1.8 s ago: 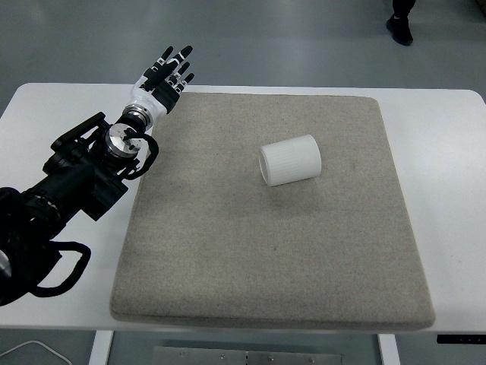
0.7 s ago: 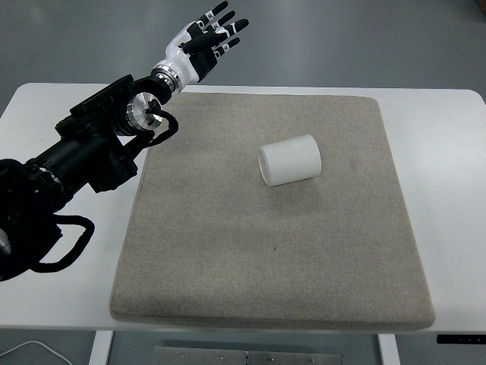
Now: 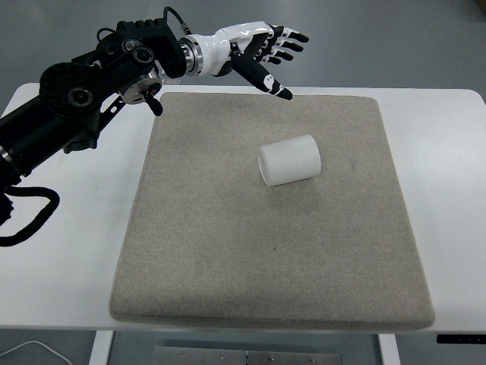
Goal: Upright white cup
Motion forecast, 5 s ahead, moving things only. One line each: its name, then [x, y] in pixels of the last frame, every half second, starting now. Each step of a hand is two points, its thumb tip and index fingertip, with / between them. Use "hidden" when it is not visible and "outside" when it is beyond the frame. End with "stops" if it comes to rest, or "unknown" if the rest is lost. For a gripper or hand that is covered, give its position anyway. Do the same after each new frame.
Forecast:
white mug: [290, 160] [290, 160] [290, 160] [290, 160] [290, 162] [293, 162] [298, 149] [277, 101] [232, 57] [187, 48] [165, 59]
black and white robot hand (left): [291, 97]/[308, 40] [294, 151]/[312, 99] [301, 165]/[314, 114] [298, 176]/[310, 127] [294, 183]/[307, 138] [296, 183]/[309, 142] [302, 168]/[315, 126] [278, 118]/[285, 73] [229, 70]/[226, 27] [185, 58]/[173, 22] [166, 69]/[149, 35]

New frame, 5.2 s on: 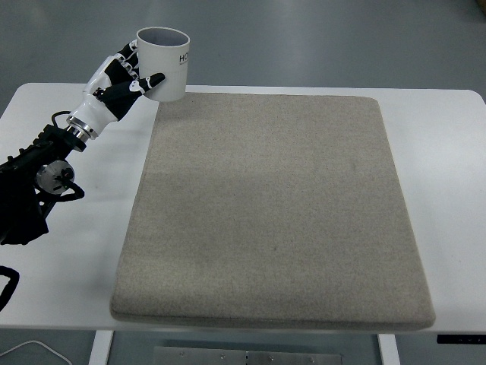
white mug: [163, 64] [189, 110] [204, 134] [210, 147] [201, 148] [193, 144] [191, 151] stops
black and white robot hand (left): [164, 76]/[146, 41] [186, 122]/[175, 84] [201, 146]/[192, 107] [206, 160]/[201, 119] [207, 158]/[206, 112] [198, 133]/[197, 82] [184, 85]/[177, 31] [170, 53]/[151, 4] [178, 39]/[156, 24] [183, 35]/[160, 32] [181, 40]/[158, 38]

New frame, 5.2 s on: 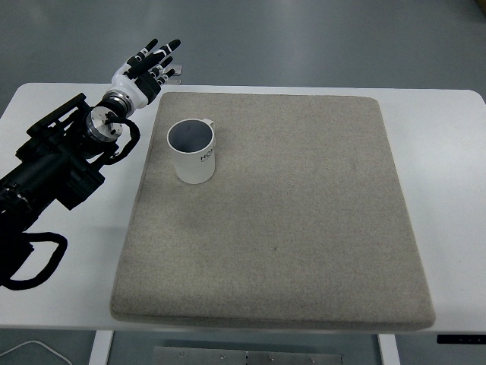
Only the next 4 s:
white mug: [191, 151] [191, 151] [191, 151] [191, 151] [191, 151] [191, 151] [198, 152] [226, 158] [242, 161]
human hand (right): outside outside outside outside outside outside [208, 56]/[217, 61] [210, 115]/[239, 126] [210, 148]/[251, 163]

